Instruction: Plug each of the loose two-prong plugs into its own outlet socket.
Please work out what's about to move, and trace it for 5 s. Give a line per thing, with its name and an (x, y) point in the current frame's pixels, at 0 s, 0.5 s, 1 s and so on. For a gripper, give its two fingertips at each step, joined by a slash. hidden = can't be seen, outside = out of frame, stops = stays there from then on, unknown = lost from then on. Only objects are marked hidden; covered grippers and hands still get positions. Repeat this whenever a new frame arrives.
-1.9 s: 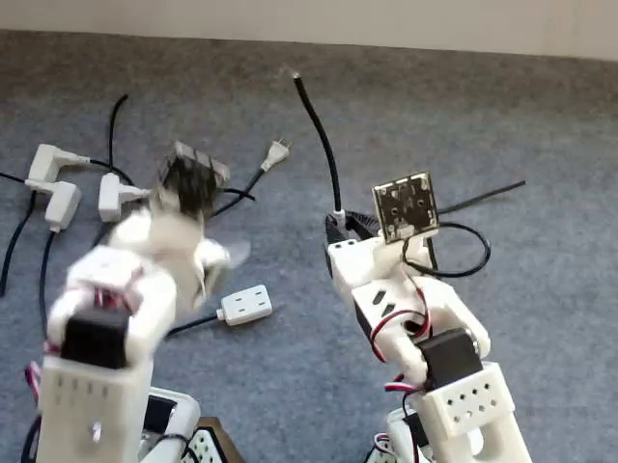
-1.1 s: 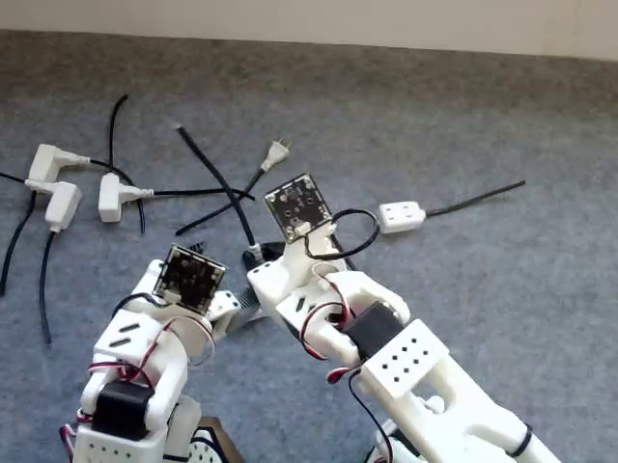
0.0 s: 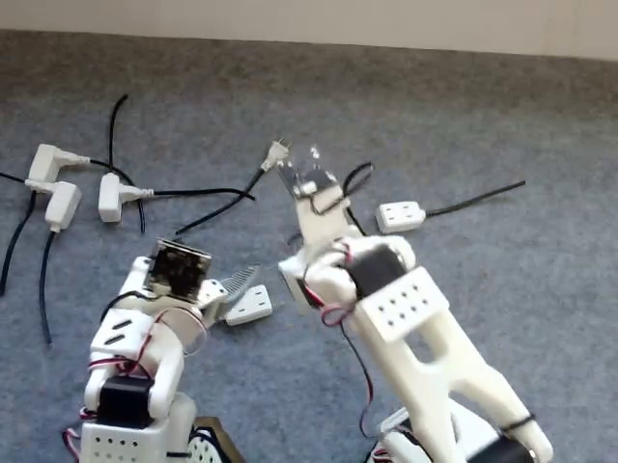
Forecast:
left gripper: (181, 238)/(261, 265) (77, 201)/(164, 214) (0, 198)/(23, 172) (0, 222)/(14, 194) (0, 234)/(14, 206) (0, 239)/(17, 211) (0, 240)/(14, 212) (0, 241)/(12, 214) stops
right gripper: (295, 251)/(313, 243) (290, 251)/(308, 245) (275, 251)/(295, 251) (265, 263)/(284, 265) (259, 276)/(275, 272) (252, 294)/(258, 277) (249, 303)/(245, 284) (253, 305)/(246, 287) (252, 306)/(245, 288) (251, 307)/(245, 289) (259, 302)/(251, 284)

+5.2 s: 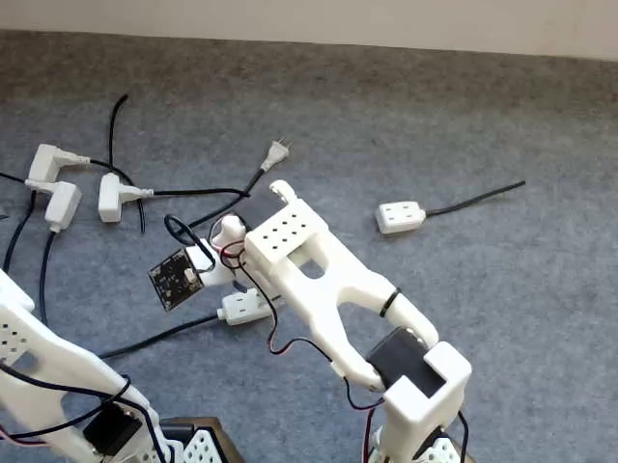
white two-prong plug with black cord: hidden hidden hidden hidden hidden hidden (252, 285) (260, 284) (271, 283) stops
white outlet socket with black cord: (244, 306) (244, 306) (248, 305) (247, 305) (258, 301) (257, 297) (239, 296) (233, 294) (241, 290) stops
left gripper: (0, 243)/(9, 216) (0, 246)/(14, 220) (0, 246)/(14, 221) (0, 249)/(19, 224) (0, 250)/(20, 227) (0, 251)/(21, 228) (42, 221)/(94, 215) (120, 217)/(174, 246) (196, 243)/(219, 306) (216, 256)/(228, 299) (229, 267)/(236, 305)
right gripper: (264, 298)/(256, 280) (264, 297)/(256, 279) (265, 299)/(257, 281) (250, 307)/(242, 288) (258, 299)/(251, 281) (247, 284)/(256, 258) (265, 220)/(298, 192) (354, 197)/(397, 182) (456, 227)/(498, 226) (435, 299)/(465, 297) (430, 313)/(458, 310)

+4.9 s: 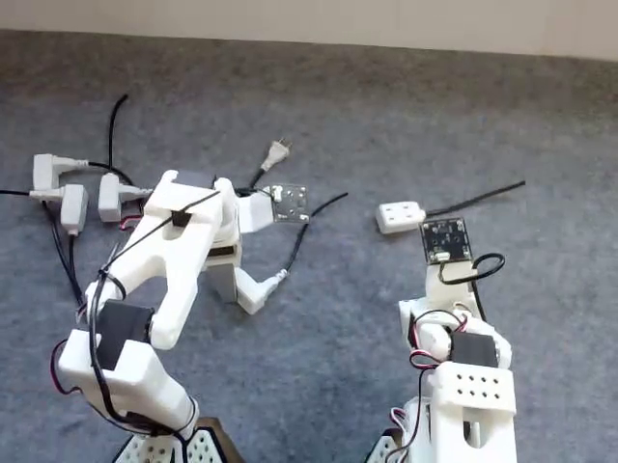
white two-prong plug with black cord: (273, 282) (274, 282) (264, 251) (260, 249) hidden hidden hidden (116, 176) stops
white outlet socket with black cord: (243, 290) (245, 291) (241, 269) (239, 267) hidden (131, 205) stops
white two-prong plug with black cord: (275, 154) (275, 154) (275, 154) (275, 154) (248, 137) stops
joined white plug and socket: (118, 197) (118, 197) (118, 197) (118, 197) hidden hidden hidden (102, 191) stops
left gripper: (226, 266)/(233, 304) (242, 272)/(251, 310) (241, 255)/(243, 281) (235, 253)/(233, 279) (147, 169)/(168, 190) (127, 190)/(151, 211) (153, 170)/(191, 186) (250, 165)/(278, 188) (351, 197)/(371, 237) (388, 202)/(398, 242) (388, 209)/(397, 245)
right gripper: (431, 313)/(459, 310) (429, 313)/(457, 310) (427, 313)/(455, 310) (425, 313)/(453, 310) (424, 315)/(452, 312) (424, 315)/(452, 312) (443, 313)/(471, 312) (492, 314)/(519, 322) (541, 342)/(564, 359) (539, 342)/(562, 359) (534, 339)/(558, 356)

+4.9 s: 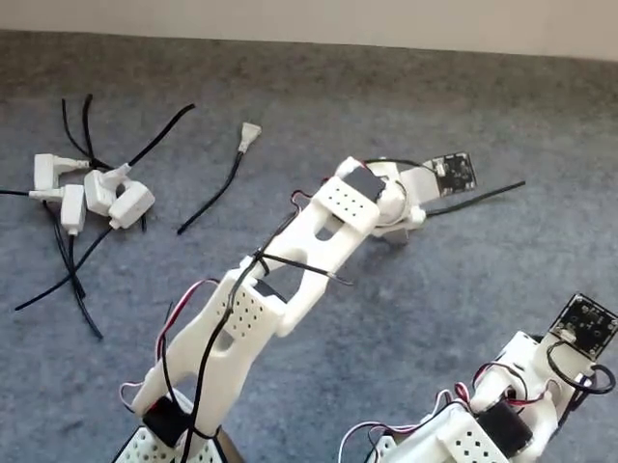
white two-prong plug with black cord: (248, 137) (248, 137) hidden (248, 137) (248, 137) (248, 137) (258, 150) (308, 217) (358, 284) (398, 338) (398, 338)
white outlet socket with black cord: (401, 217) (363, 240) (249, 258) (231, 328) (230, 340) stops
left gripper: (395, 205)/(405, 243) (358, 226)/(368, 254) (247, 245)/(259, 273) (230, 314)/(240, 343) (221, 294)/(240, 324) (199, 192)/(230, 209) (224, 196)/(247, 213) (284, 242)/(301, 262) (343, 288)/(354, 312) (357, 303)/(366, 328) (206, 219)/(228, 232)
right gripper: (536, 340)/(559, 358) (526, 334)/(551, 348) (480, 340)/(508, 343) (478, 342)/(506, 342) (462, 328)/(491, 328) (441, 334)/(470, 334) (443, 334)/(472, 334) (448, 337)/(477, 339) (454, 341)/(483, 343) (455, 341)/(485, 344) (434, 336)/(463, 328)

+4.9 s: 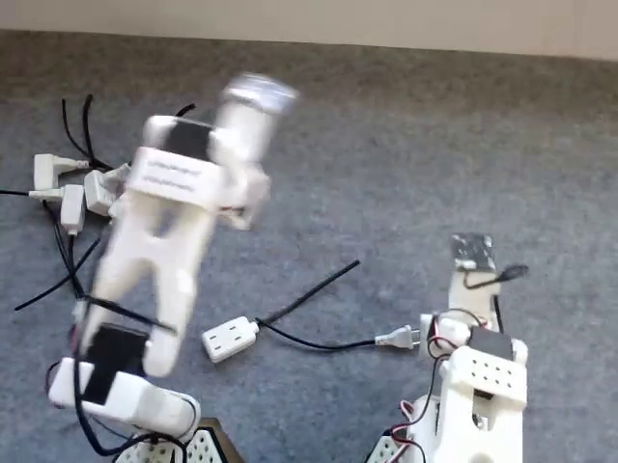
white two-prong plug with black cord: (398, 338) (398, 338) (398, 338) (398, 342) (398, 285) (328, 245) (298, 228) (260, 254) (311, 258) (331, 251) (377, 258)
left gripper: (222, 214)/(243, 230) (140, 239)/(166, 243) (140, 241)/(166, 245) (141, 243)/(168, 247) (153, 232)/(180, 240) (155, 214)/(208, 237) (189, 248)/(269, 298) (213, 238)/(273, 289) (200, 235)/(260, 260) (159, 236)/(236, 249) (135, 260)/(162, 285)
right gripper: (446, 333)/(477, 331) (385, 347)/(408, 316) (395, 359)/(395, 323) (396, 354)/(396, 331) (392, 291)/(404, 277) (317, 244)/(333, 232) (285, 222)/(302, 214) (244, 248)/(262, 239) (286, 256)/(311, 247) (307, 246)/(331, 240) (355, 255)/(380, 251)

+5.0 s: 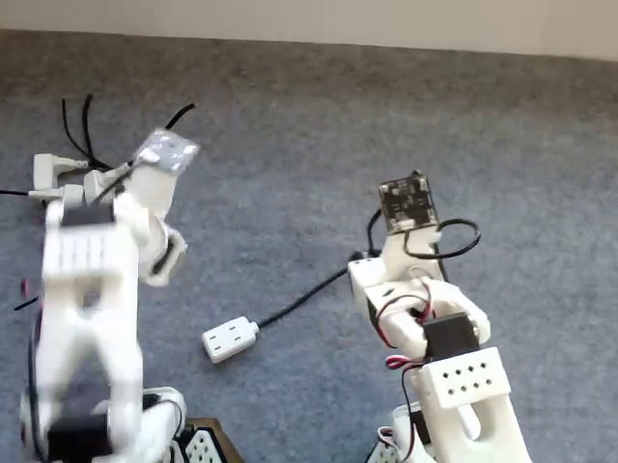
white two-prong plug with black cord: (377, 258) (398, 264) (416, 260) (416, 260) (416, 260) (411, 258) (382, 248) (354, 237) (327, 252) (322, 263) (323, 270)
white outlet socket with black cord: (230, 340) (230, 340) (230, 340) (232, 335) (251, 313) (295, 301) stops
left gripper: (135, 260)/(162, 285) (167, 268)/(206, 312) (199, 304)/(224, 348) (224, 321)/(240, 359) (250, 301)/(262, 332) (281, 283)/(296, 315) (211, 264)/(235, 281) (142, 244)/(174, 246) stops
right gripper: (355, 255)/(380, 251) (387, 264)/(407, 259) (406, 260)/(426, 258) (406, 260)/(426, 258) (406, 260)/(426, 258) (400, 259)/(420, 255) (372, 249)/(392, 245) (344, 239)/(364, 234) (317, 254)/(336, 248) (312, 266)/(331, 259) (313, 272)/(332, 266)

